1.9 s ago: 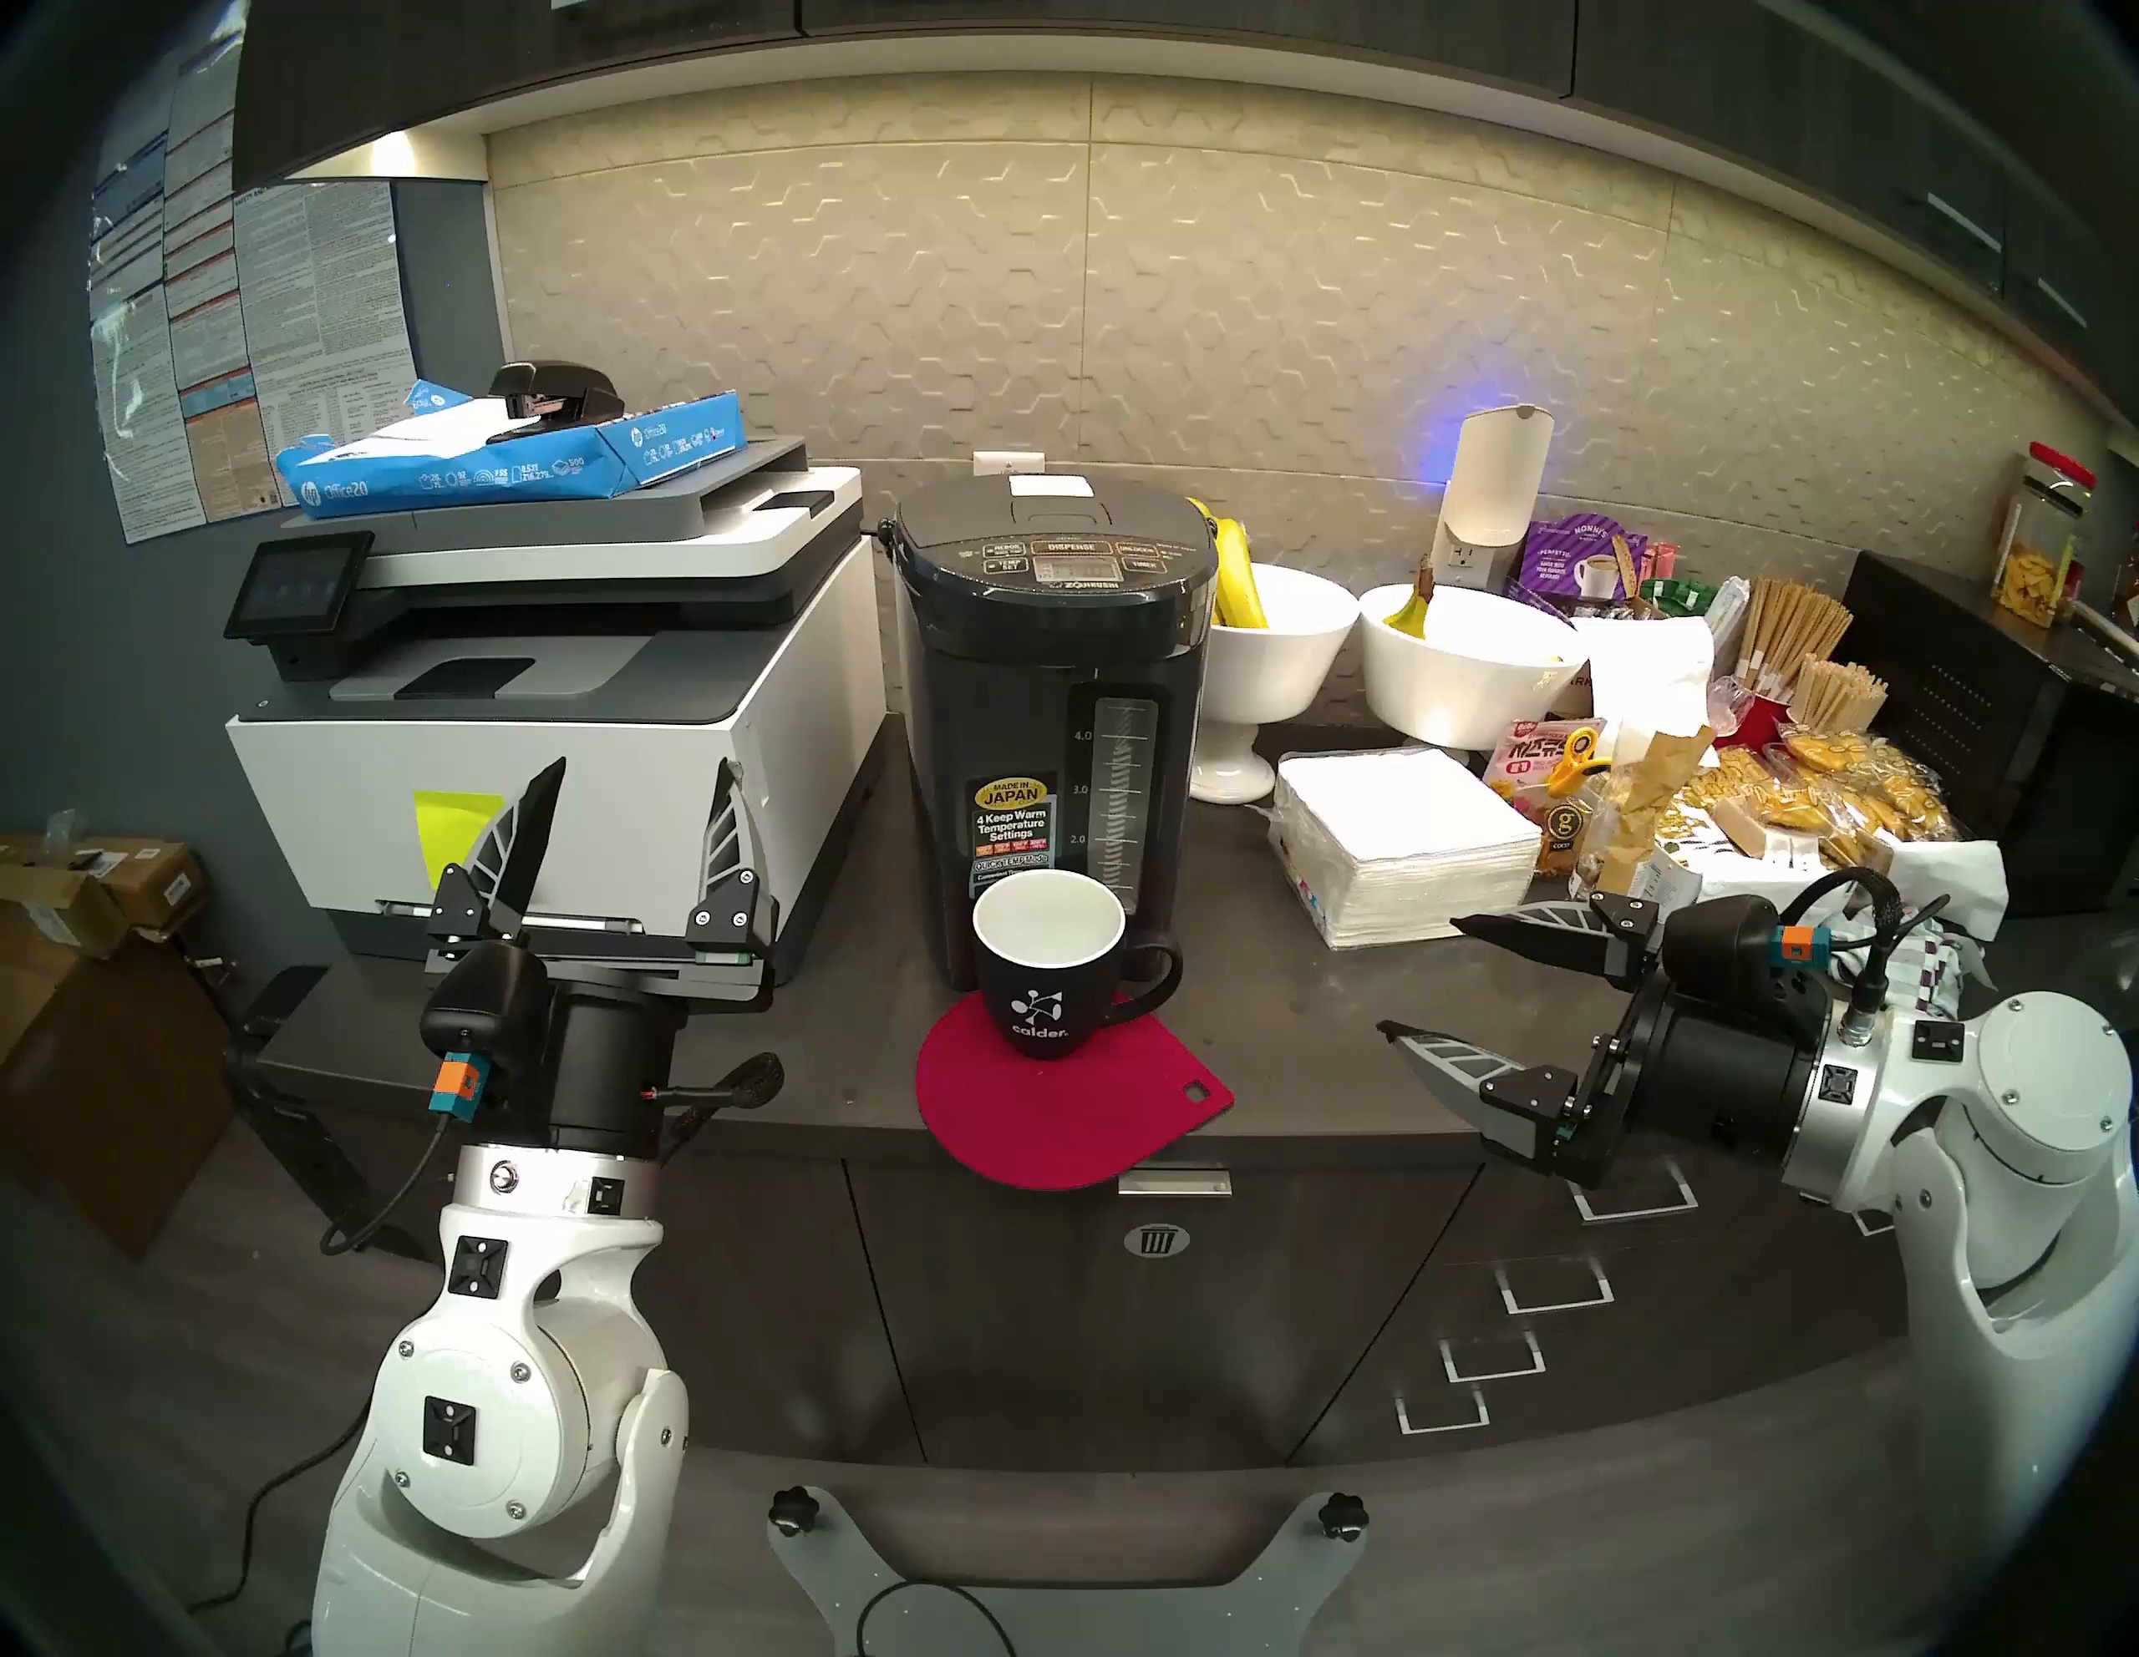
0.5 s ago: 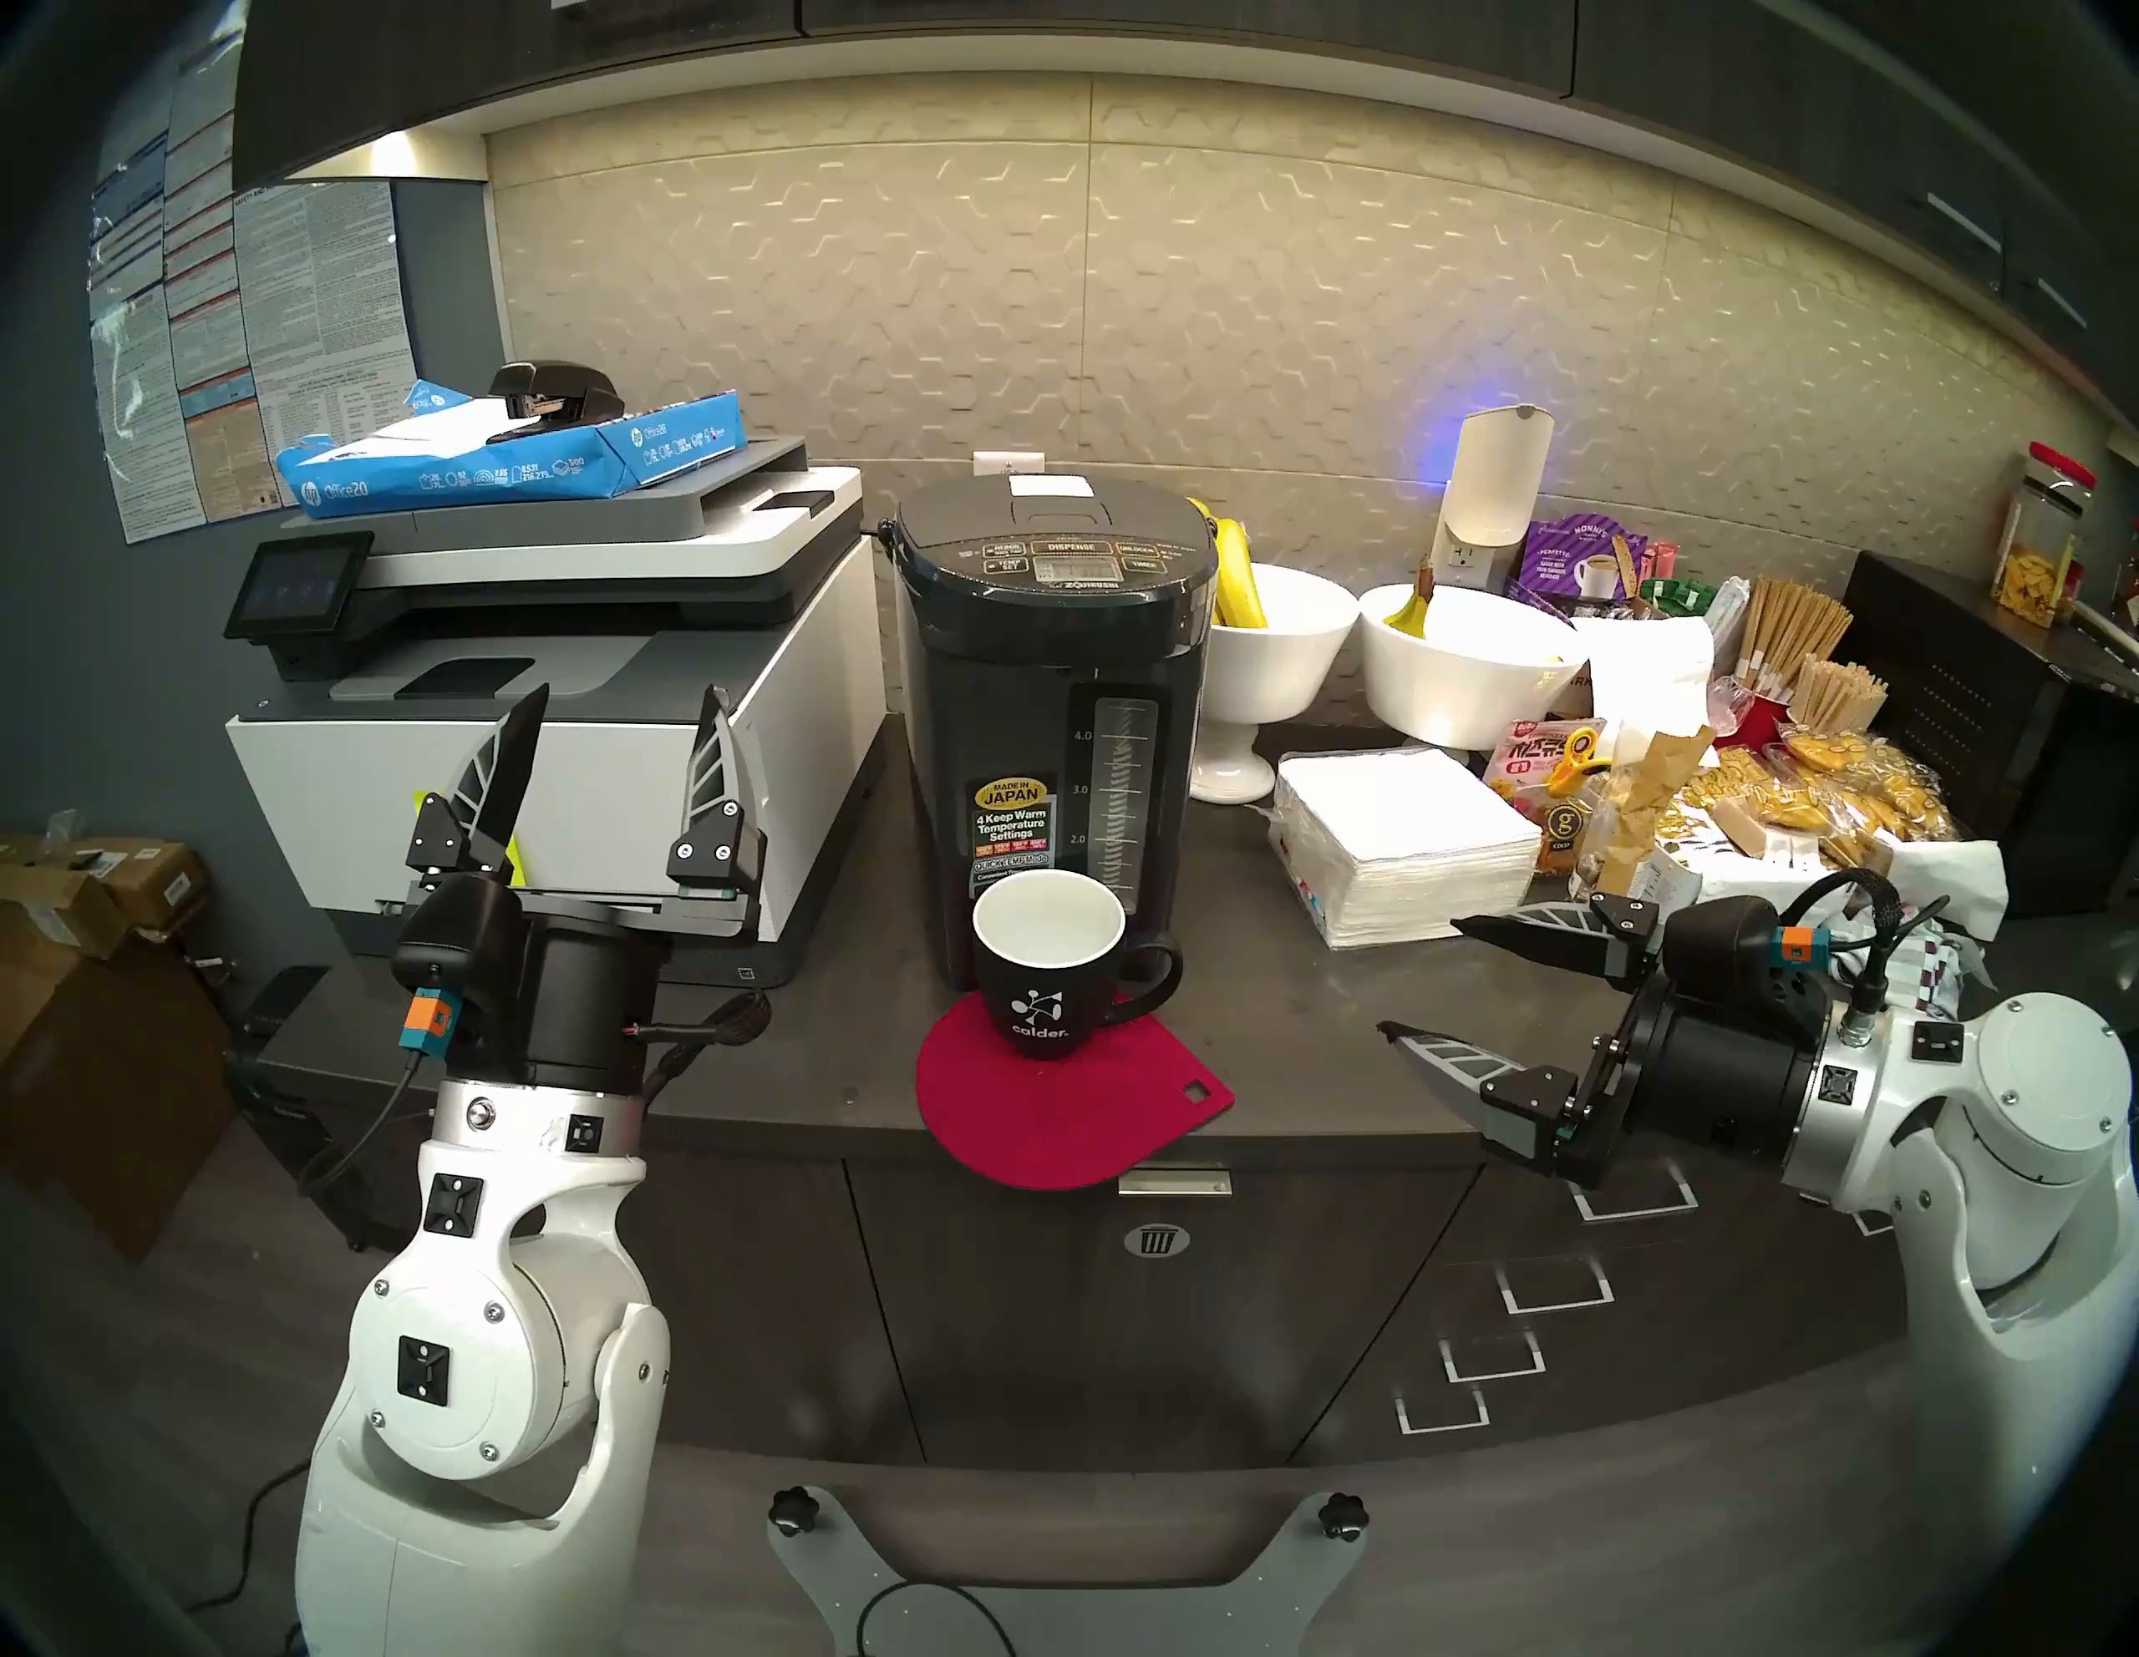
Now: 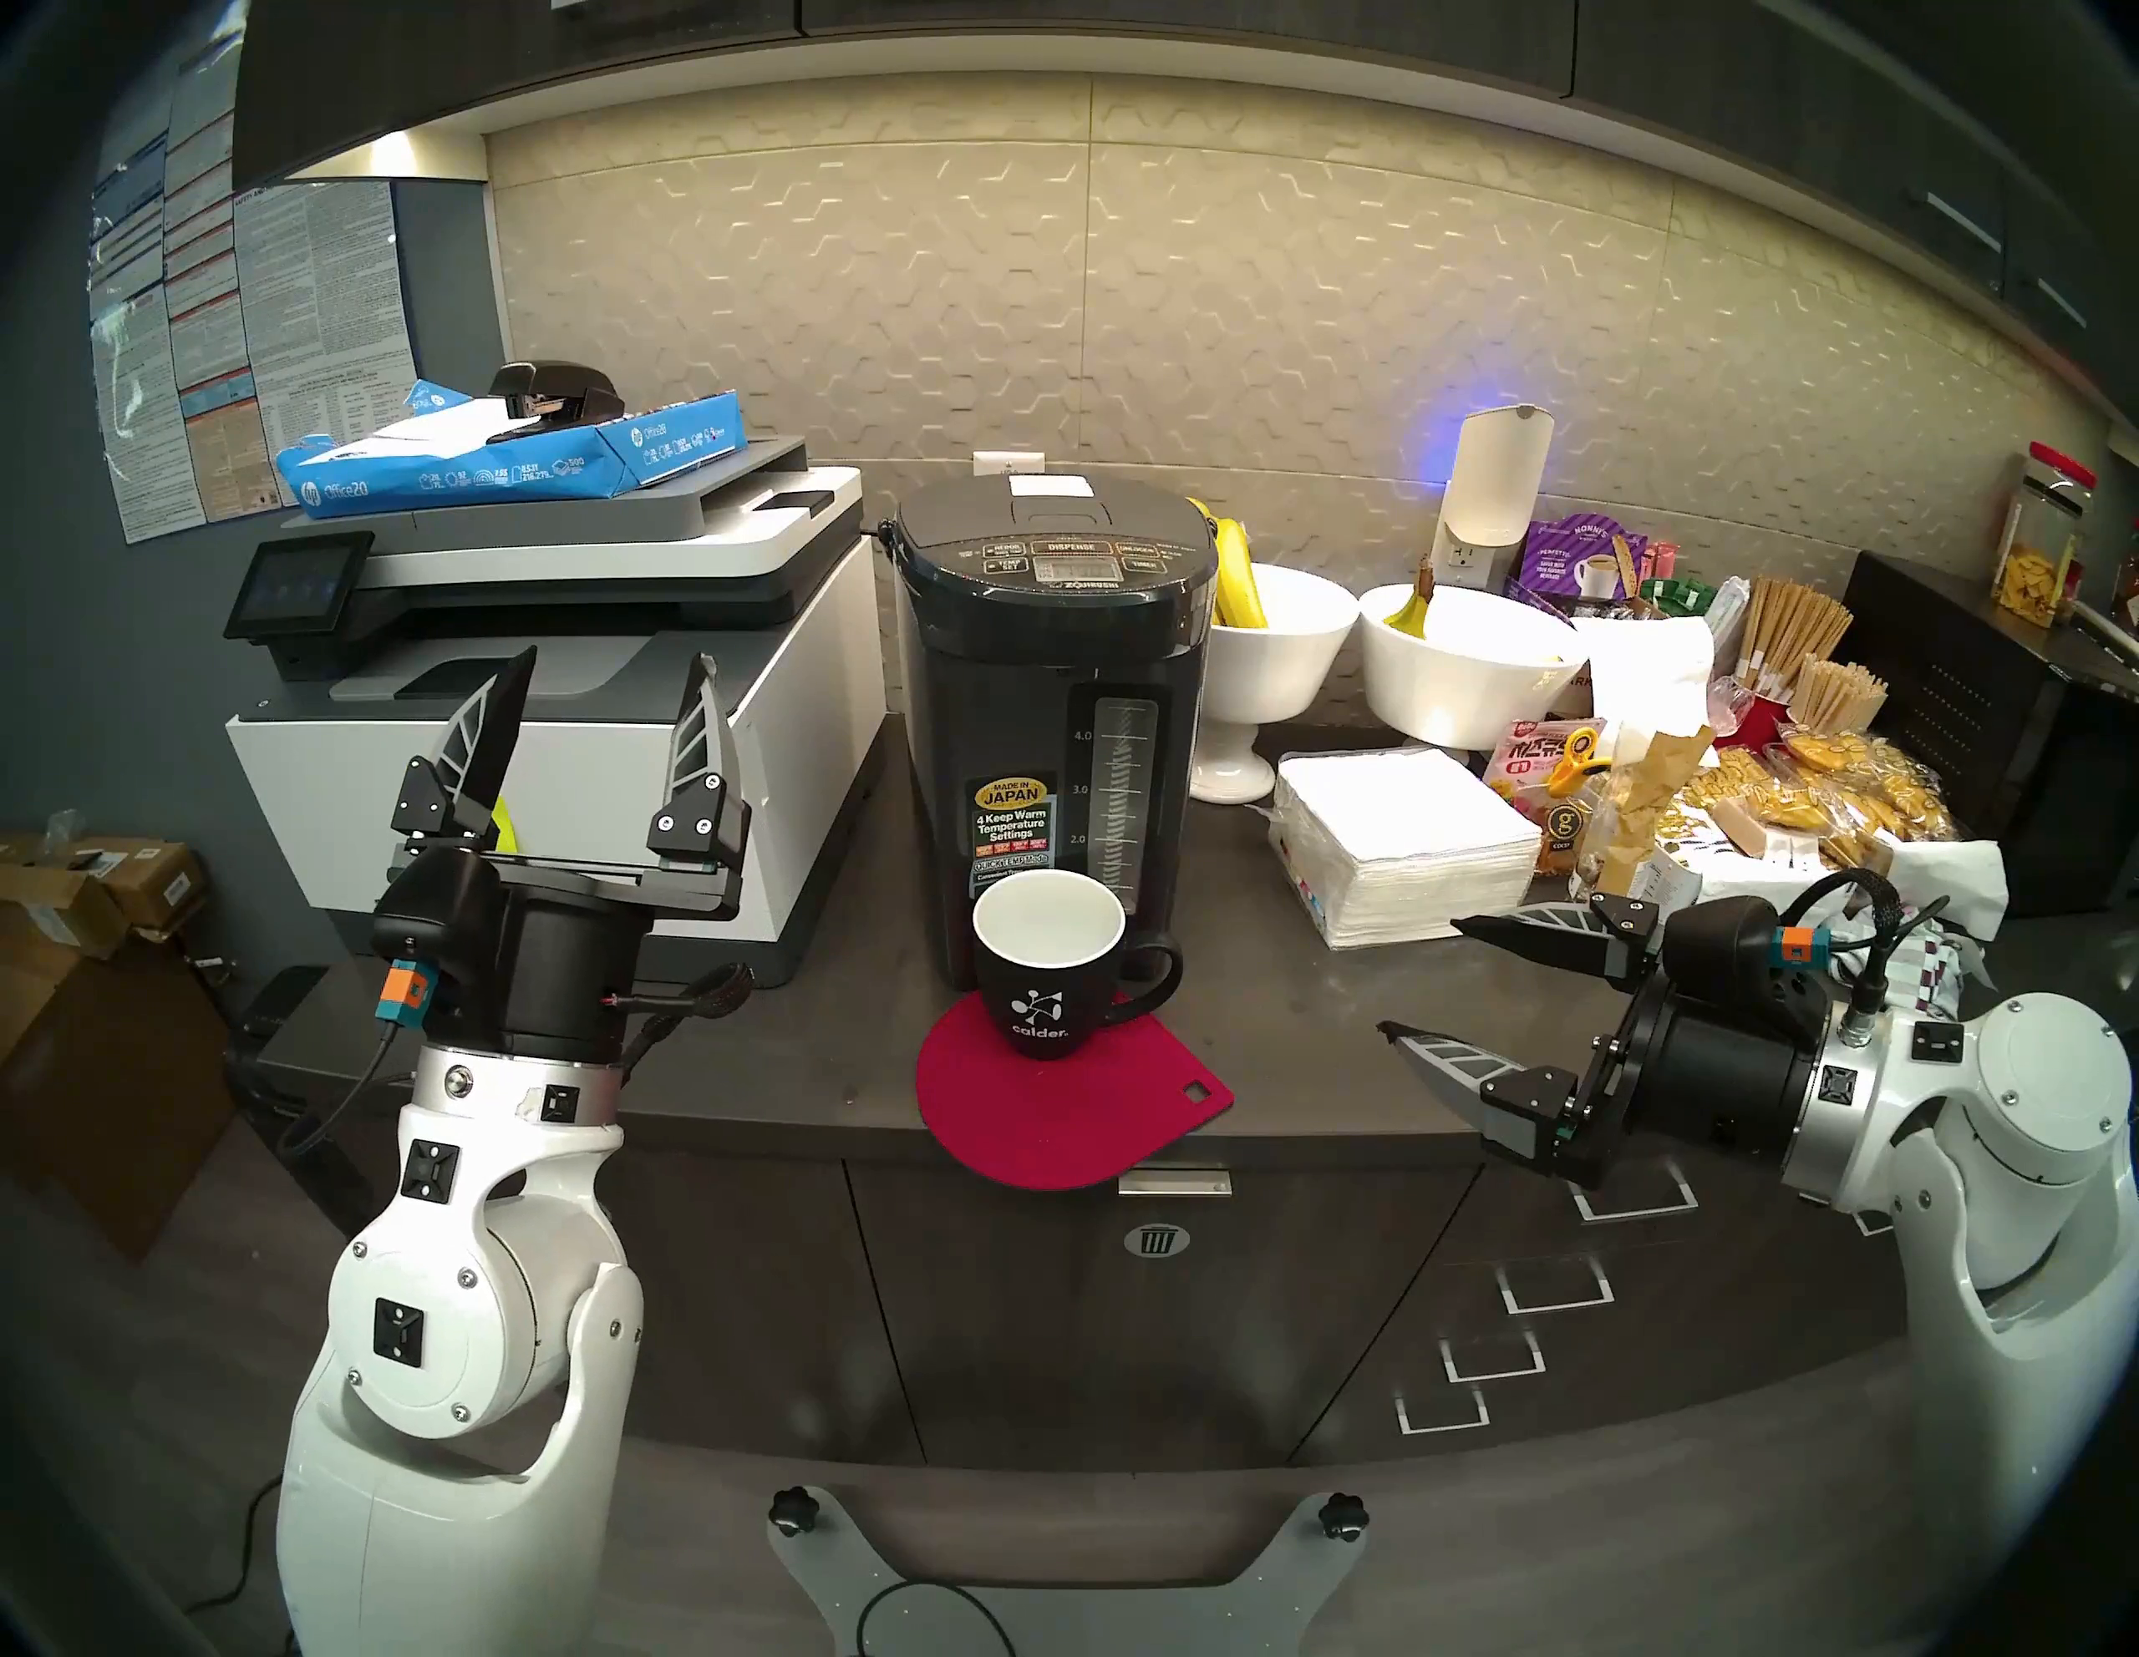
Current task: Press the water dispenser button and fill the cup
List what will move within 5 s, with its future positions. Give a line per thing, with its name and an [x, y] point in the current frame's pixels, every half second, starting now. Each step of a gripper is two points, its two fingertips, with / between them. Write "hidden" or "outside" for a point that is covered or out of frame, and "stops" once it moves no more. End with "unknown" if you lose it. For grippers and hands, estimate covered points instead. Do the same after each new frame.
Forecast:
robot's left gripper: [528, 653]/[693, 658] [523, 603]/[687, 615] [529, 596]/[689, 614] [537, 613]/[707, 645] [372, 353]/[575, 371] outside/[518, 114] outside outside/[641, 34] outside stops

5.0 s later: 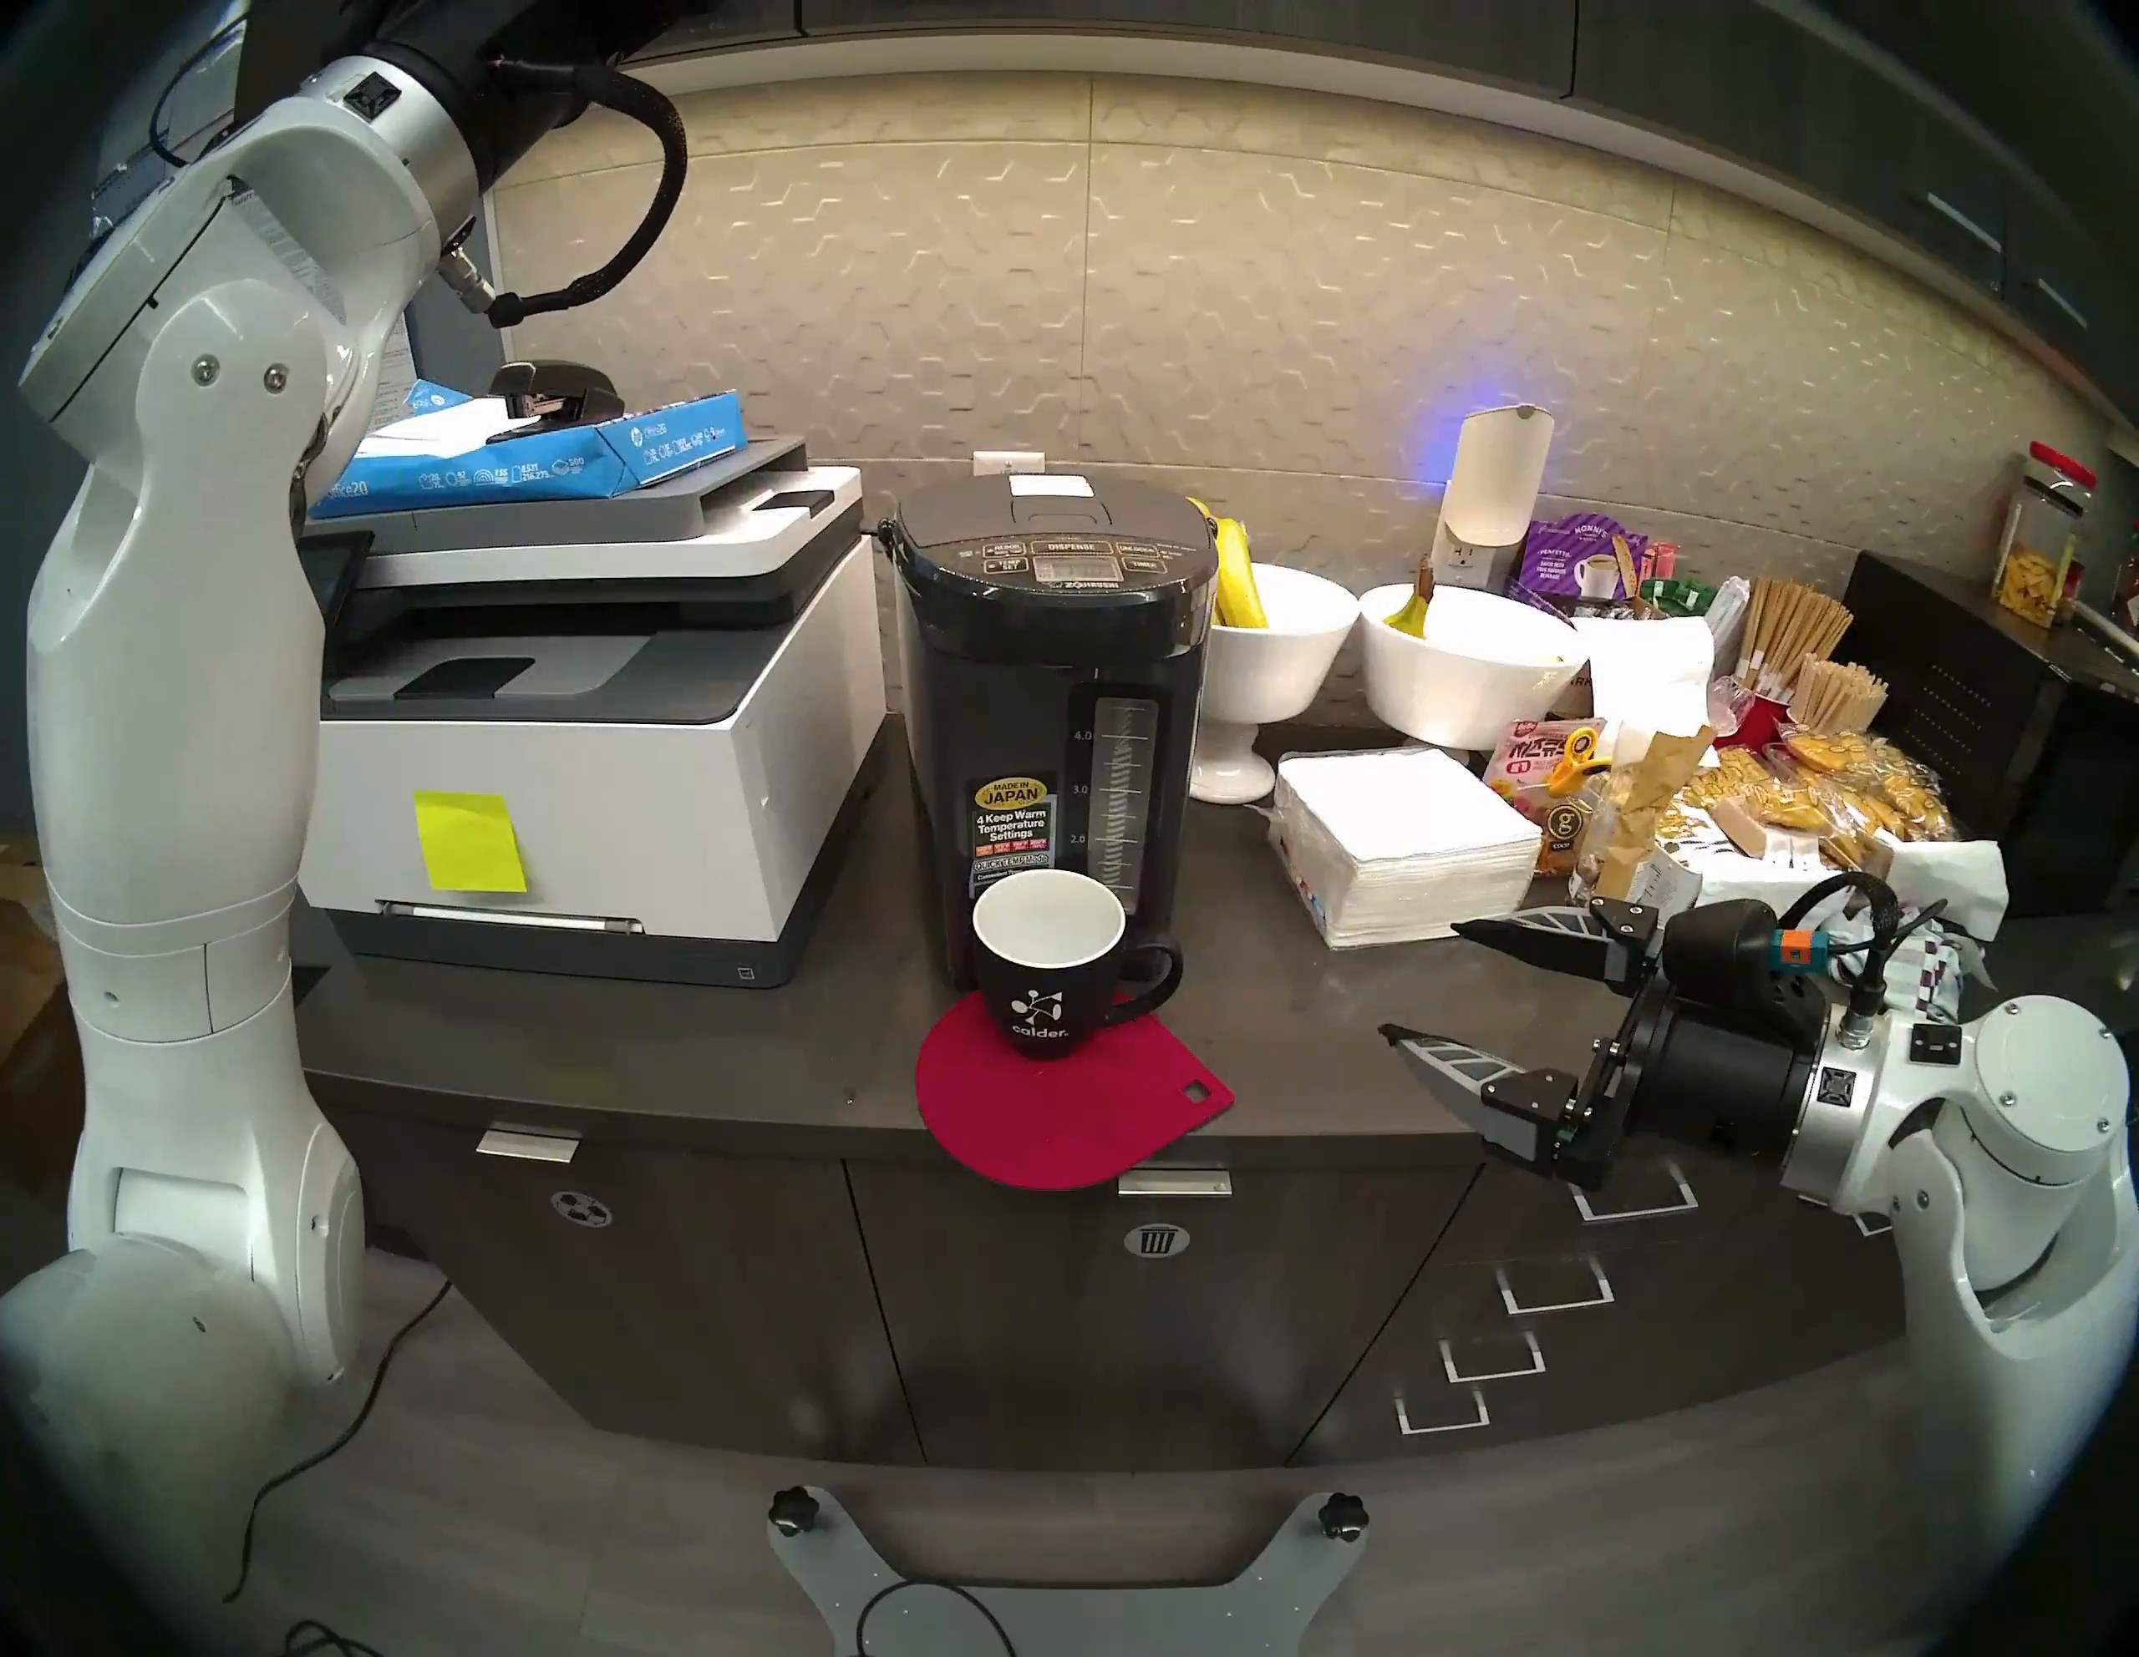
robot's left gripper: outside outside outside [637, 34]/outside [611, 94]/[692, 77] [710, 140]/[763, 150] [784, 143]/[834, 160] [868, 145]/[904, 161] [969, 170]/[979, 176] [989, 175]/[991, 178] [992, 261]/[995, 263]

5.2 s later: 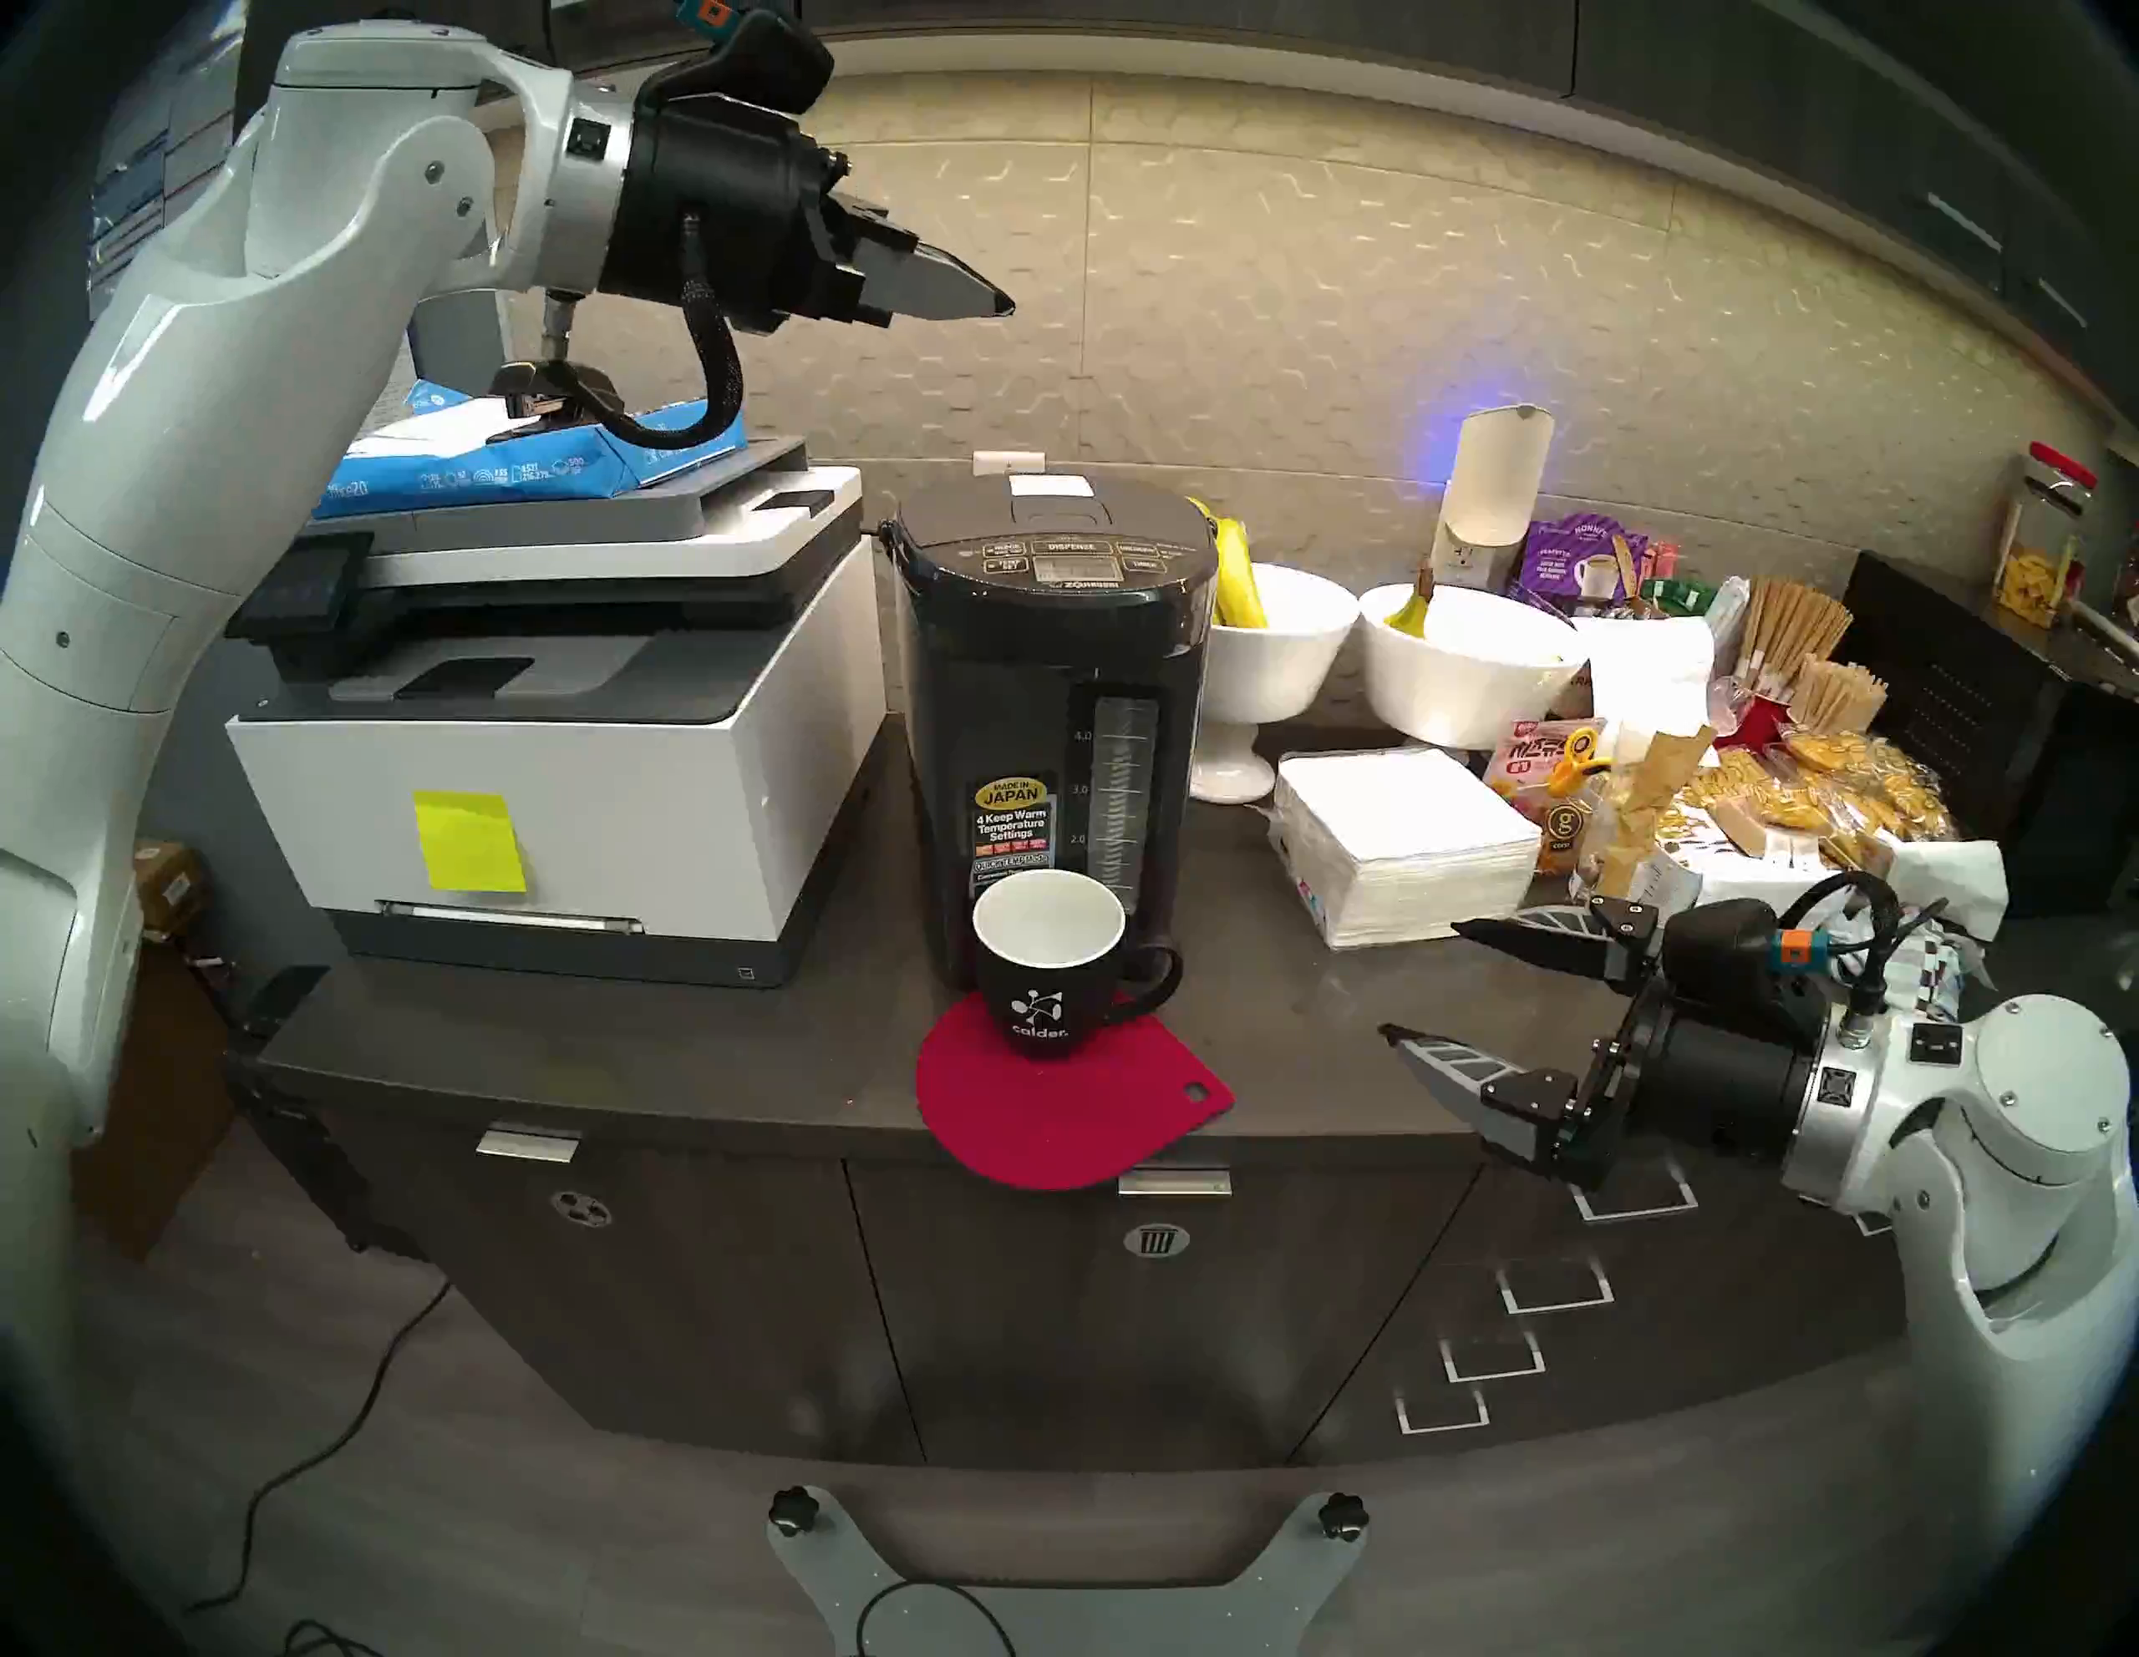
robot's left gripper: [1002, 290]/[1004, 292] [991, 335]/[993, 337] [969, 335]/[971, 338] [972, 336]/[974, 339] [959, 389]/[1011, 468] [1055, 307]/[1057, 311] [1101, 344]/[1104, 347] [1135, 414]/[1136, 417] [1129, 453]/[1130, 457] [1137, 494]/[1138, 497] [1143, 506]/[1144, 509]

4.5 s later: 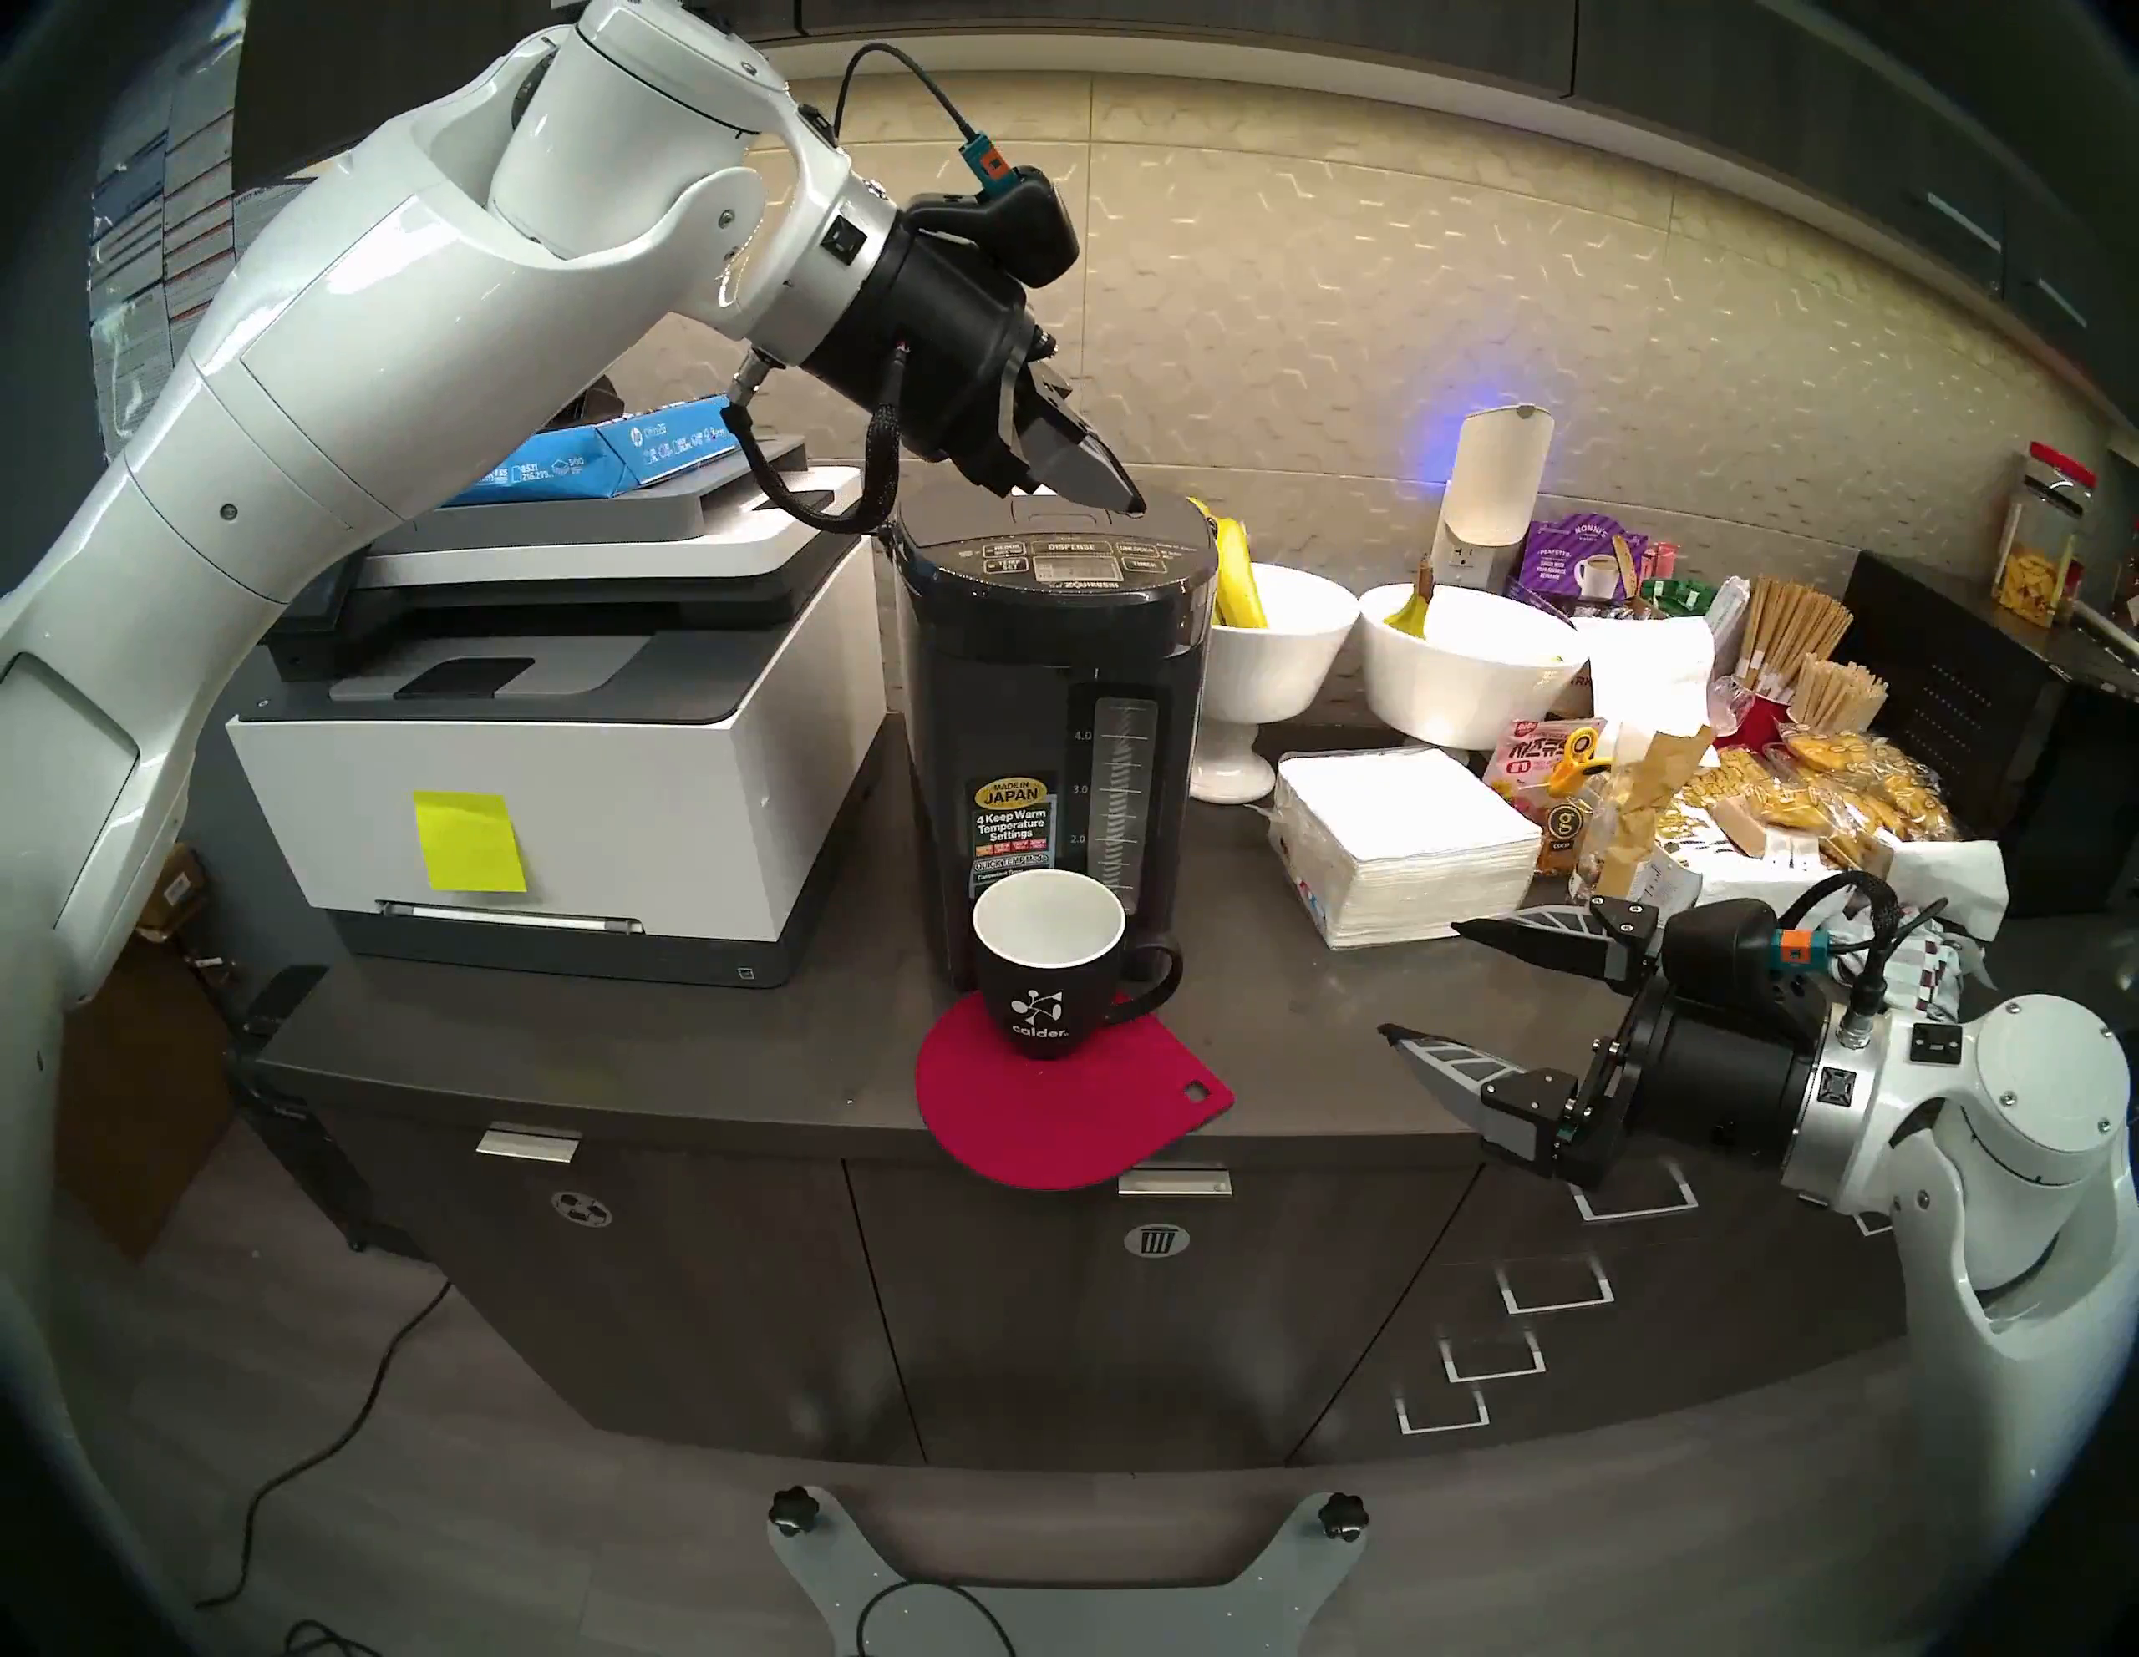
robot's left gripper: [1137, 494]/[1138, 497] [1143, 506]/[1144, 509] [1141, 519]/[1142, 523] [1132, 528]/[1133, 531] [1133, 534]/[1134, 537] [1137, 527]/[1138, 530] [1119, 509]/[1120, 512] [1092, 528]/[1093, 531] stops

